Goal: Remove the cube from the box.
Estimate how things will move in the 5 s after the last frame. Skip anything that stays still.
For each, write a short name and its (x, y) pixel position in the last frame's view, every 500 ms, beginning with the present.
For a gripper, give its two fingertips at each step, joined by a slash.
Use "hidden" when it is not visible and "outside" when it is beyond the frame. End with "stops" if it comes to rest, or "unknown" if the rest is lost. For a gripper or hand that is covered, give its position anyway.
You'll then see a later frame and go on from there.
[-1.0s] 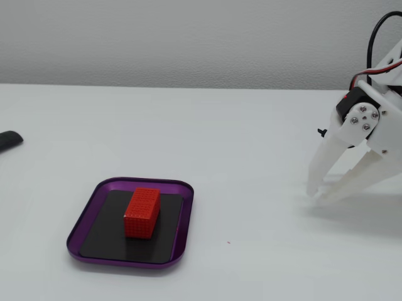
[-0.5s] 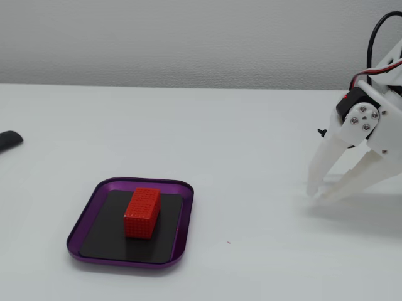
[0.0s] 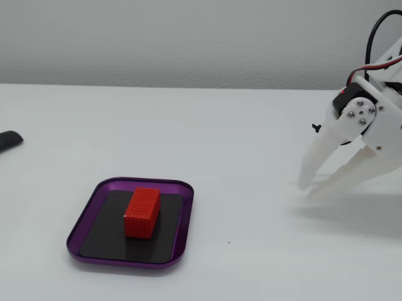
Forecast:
red block: (143, 213) (143, 213) (143, 213) (143, 213) (143, 213) (143, 213) (148, 197) (161, 156) (195, 102) (274, 148) (319, 203)
white gripper: (302, 189)/(308, 198) (261, 135)/(279, 152) (208, 120)/(242, 138) (136, 161)/(193, 175) (110, 188)/(172, 199) (114, 205)/(171, 214) (123, 200)/(173, 208) (139, 162)/(181, 170) (173, 108)/(212, 117) (254, 154)/(291, 160) (296, 207)/(337, 210)

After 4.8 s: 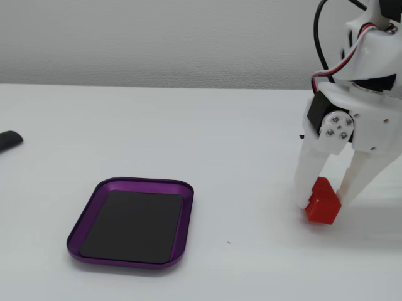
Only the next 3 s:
red block: (322, 201) (315, 206) (302, 208) (289, 207) stops
white gripper: (302, 206)/(340, 208) (286, 208)/(332, 212) (271, 152)/(322, 166) (264, 84)/(314, 108) (283, 123)/(316, 142) (301, 161)/(319, 176) (315, 193)/(321, 203)

